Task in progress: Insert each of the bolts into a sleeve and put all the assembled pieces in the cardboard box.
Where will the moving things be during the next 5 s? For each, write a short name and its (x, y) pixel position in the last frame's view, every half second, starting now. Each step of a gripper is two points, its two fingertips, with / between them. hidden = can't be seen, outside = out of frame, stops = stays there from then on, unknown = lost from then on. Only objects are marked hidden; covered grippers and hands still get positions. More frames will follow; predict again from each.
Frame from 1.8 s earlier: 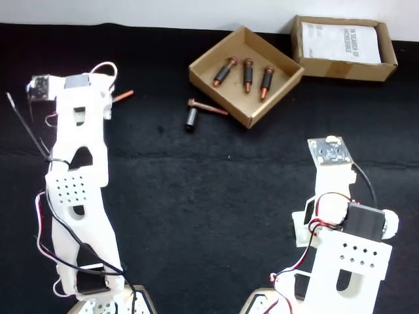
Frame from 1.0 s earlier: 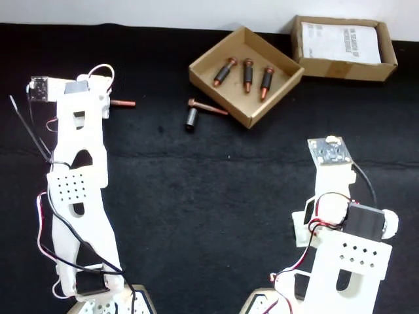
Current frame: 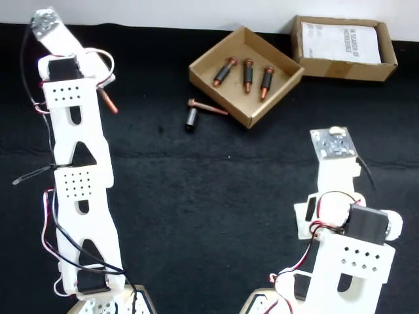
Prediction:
copper bolt: (105, 96) (116, 66) (126, 35) (124, 60) (136, 120) (139, 117) (142, 113) (149, 112) (156, 118) (162, 124) (166, 124)
black sleeve: hidden hidden (260, 151) (233, 142) (209, 148) (198, 148) (186, 149) (176, 152) (173, 156) stops
left gripper: (94, 87)/(101, 82) (106, 59)/(117, 57) (118, 30)/(132, 31) (110, 51)/(129, 53) (118, 107)/(137, 111) (122, 103)/(141, 106) (126, 99)/(145, 101) (132, 98)/(151, 99) (139, 105)/(157, 105) (146, 110)/(164, 110) (151, 111)/(169, 110)
right gripper: (304, 211)/(319, 212) (276, 182)/(294, 180) (249, 153)/(269, 148) (222, 142)/(243, 136) (198, 148)/(218, 140) (185, 148)/(205, 141) (173, 148)/(193, 142) (163, 152)/(183, 144) (161, 158)/(178, 147) stops

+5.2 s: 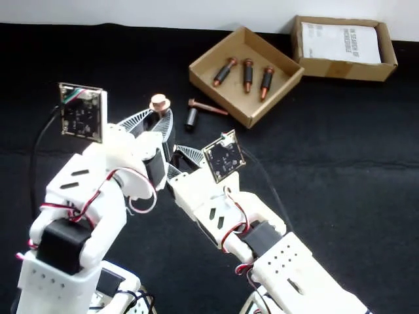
copper bolt: (167, 124) (172, 120) (162, 121) (167, 122) (167, 125) (167, 127) (168, 133) (171, 140) (173, 148) (183, 159) (184, 159)
black sleeve: (174, 156) (174, 156) (174, 156) (174, 157) (175, 157) (177, 157) (177, 157) (177, 157) (177, 157) (182, 156) (183, 155)
left gripper: (152, 111)/(170, 110) (160, 105)/(177, 107) (149, 106)/(165, 107) (154, 106)/(171, 107) (153, 109)/(170, 110) (152, 111)/(170, 112) (153, 117)/(171, 118) (156, 125)/(173, 127) (158, 133)/(175, 135) (159, 143)/(206, 153) (156, 152)/(209, 166)
right gripper: (162, 158)/(178, 147) (164, 158)/(181, 147) (162, 160)/(178, 147) (163, 161)/(178, 148) (165, 160)/(179, 148) (166, 160)/(180, 147) (166, 159)/(181, 147) (166, 159)/(181, 147) (166, 159)/(181, 147) (169, 152)/(189, 144) (169, 152)/(189, 144)

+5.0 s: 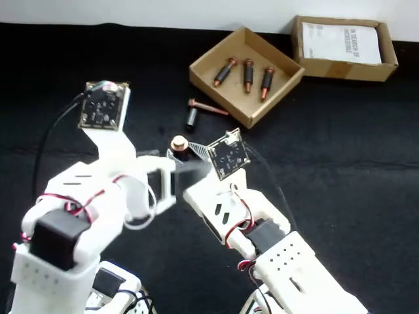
copper bolt: (184, 159) (195, 155) (232, 105) (259, 67) (271, 47) (266, 78) (252, 80) hidden hidden hidden hidden
black sleeve: (183, 155) (194, 151) (232, 102) (255, 72) hidden hidden hidden hidden hidden hidden hidden
left gripper: (156, 152)/(209, 166) (139, 149)/(150, 152) (119, 169)/(128, 171) (110, 187)/(118, 187) (118, 201)/(125, 201) (119, 203)/(126, 202) (116, 201)/(123, 201) (116, 201)/(123, 201) (115, 201)/(122, 201) stops
right gripper: (169, 152)/(189, 144) (181, 147)/(202, 141) (219, 98)/(241, 94) (248, 62)/(269, 60) (263, 48)/(279, 46) (259, 78)/(274, 76) (243, 82)/(261, 77) (227, 77)/(244, 72) (208, 76)/(225, 75) (193, 86)/(211, 87) (189, 99)/(208, 100)

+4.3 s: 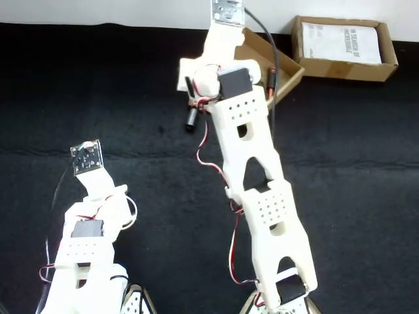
right gripper: (195, 81)/(212, 82) (191, 94)/(209, 95) (187, 106)/(206, 107) (183, 118)/(202, 120) (187, 118)/(208, 119) (187, 121)/(208, 120) (186, 125)/(206, 123) (184, 127)/(204, 123) (183, 124)/(201, 120) (185, 123)/(200, 120) (192, 119)/(204, 117)

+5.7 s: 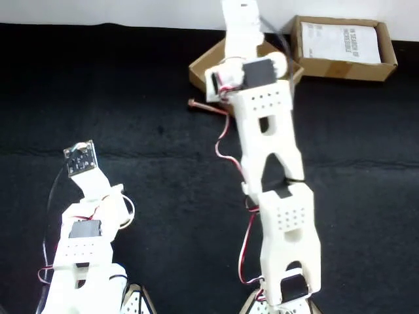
copper bolt: (208, 107) (208, 107) (208, 107) (208, 107) (208, 107) (208, 107) (208, 107) (207, 109) (203, 115) (200, 110) (198, 88)
left gripper: (111, 201)/(118, 200) (110, 193)/(117, 190) (115, 176)/(122, 172) (135, 138)/(142, 136) (162, 120)/(172, 129) (185, 104)/(196, 119) (186, 99)/(194, 103) (187, 104)/(196, 104) (189, 108)/(197, 105) (189, 102)/(197, 97) (187, 79)/(198, 78)
right gripper: (221, 78)/(234, 77) (243, 107)/(260, 107) (256, 159)/(275, 159) (259, 198)/(279, 195) (266, 196)/(286, 194) (272, 197)/(291, 197) (275, 206)/(293, 208) (276, 206)/(295, 208) (284, 206)/(302, 209) (283, 196)/(301, 199) (267, 172)/(286, 174)

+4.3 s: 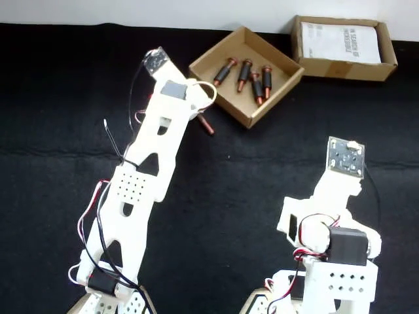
copper bolt: (201, 118) (199, 97) (197, 75) (195, 54) (191, 70) (187, 85) (189, 105) (210, 131) (216, 135) (218, 135) (221, 136)
black sleeve: hidden hidden hidden (254, 138) (243, 147) (233, 156) (224, 164) (223, 168) stops
left gripper: (189, 111)/(197, 105) (188, 88)/(198, 85) (186, 66)/(199, 66) (185, 44)/(200, 46) (181, 57)/(196, 61) (177, 70)/(193, 75) (180, 87)/(196, 94) (199, 112)/(214, 118) (204, 119)/(219, 125) (206, 120)/(221, 125) (209, 120)/(224, 126)
right gripper: (289, 205)/(306, 209) (273, 182)/(292, 184) (258, 158)/(278, 159) (243, 134)/(263, 133) (232, 143)/(252, 141) (221, 152)/(242, 149) (212, 161)/(232, 157) (211, 166)/(230, 160) (211, 167)/(230, 160) stops

